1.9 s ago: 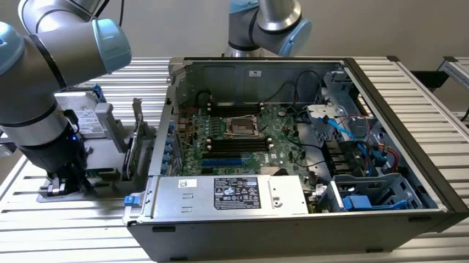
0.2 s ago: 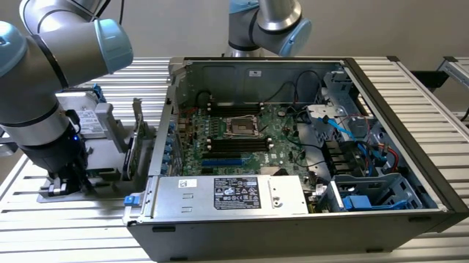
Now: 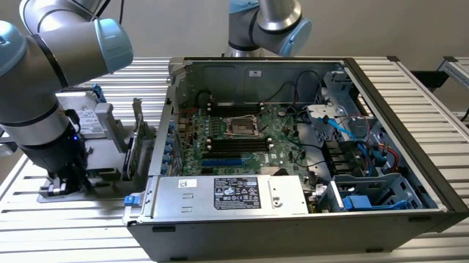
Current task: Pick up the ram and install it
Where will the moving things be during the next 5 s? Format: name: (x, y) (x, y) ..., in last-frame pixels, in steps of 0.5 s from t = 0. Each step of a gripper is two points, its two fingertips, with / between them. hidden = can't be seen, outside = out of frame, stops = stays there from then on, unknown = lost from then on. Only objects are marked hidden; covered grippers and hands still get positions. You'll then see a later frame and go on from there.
green RAM stick: (78, 188) (77, 187) (76, 186) (75, 186) (73, 184) (71, 183) (65, 178) (63, 173) (63, 169) (64, 165) (67, 159)
gripper: (84, 188)/(84, 190) (83, 187)/(83, 189) (82, 186)/(82, 188) (81, 185)/(81, 187) (80, 184)/(80, 186) (79, 182)/(78, 184) (76, 179)/(75, 180) (73, 175)/(73, 176) (72, 170)/(71, 171) (73, 165)/(72, 167) (76, 160)/(76, 162)

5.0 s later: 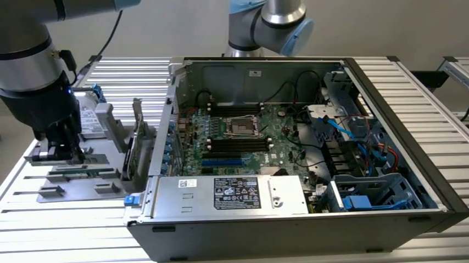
green RAM stick: (67, 159) (69, 153) (70, 146) (73, 139) (79, 132) (89, 129) (97, 125) (106, 121) (114, 116) (123, 114) (135, 111)
gripper: (76, 160)/(76, 162) (79, 154)/(79, 156) (81, 147)/(80, 148) (83, 138)/(82, 140) (90, 132)/(89, 134) (100, 129)/(99, 131) (108, 125)/(108, 126) (116, 120)/(116, 121) (124, 116)/(124, 117) (135, 113)/(134, 115) (145, 111)/(145, 112)

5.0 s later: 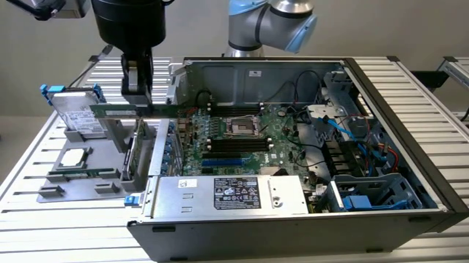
green RAM stick: (135, 111) (146, 107) (157, 104) (168, 100) (180, 98) (192, 96) (205, 96) (221, 96) (231, 96) (236, 97) (240, 98)
gripper: (145, 111)/(145, 112) (156, 108)/(155, 109) (166, 104)/(166, 106) (177, 101)/(177, 102) (188, 98)/(188, 99) (201, 96)/(201, 98) (214, 96)/(214, 97) (226, 96)/(226, 97) (238, 96)/(238, 97) (247, 97)/(247, 98) (247, 99)/(248, 100)

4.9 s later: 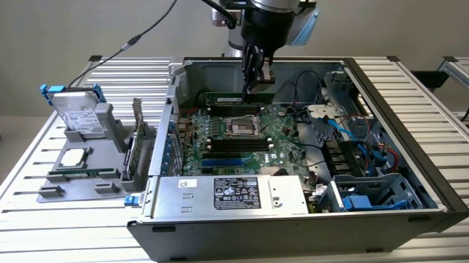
green RAM stick: (240, 98) (242, 100) (243, 101) (244, 101) (245, 101) (245, 102) (245, 102) (245, 103) (243, 106) (241, 110) (240, 113)
gripper: (247, 98)/(247, 99) (249, 100)/(249, 102) (250, 102)/(250, 103) (250, 102)/(251, 103) (253, 101)/(253, 103) (253, 102)/(253, 103) (253, 102)/(253, 103) (253, 102)/(253, 103) (251, 105)/(251, 106) (247, 109)/(248, 110) (246, 112)/(246, 113)

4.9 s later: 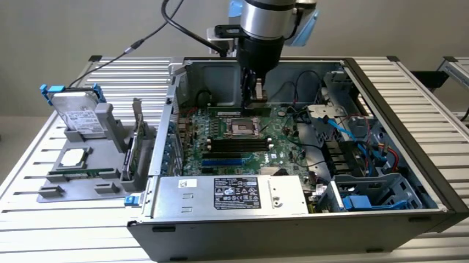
green RAM stick: (240, 113) (239, 115) (239, 118) (239, 121) (240, 124) (240, 127) (240, 130) (240, 132) (240, 134) stops
gripper: (246, 112)/(246, 113) (245, 115)/(246, 116) (245, 118)/(245, 119) (245, 121)/(245, 122) (246, 124)/(246, 125) (246, 127)/(246, 128) (246, 130)/(246, 131) (246, 132)/(246, 134) (246, 134)/(246, 135) stops

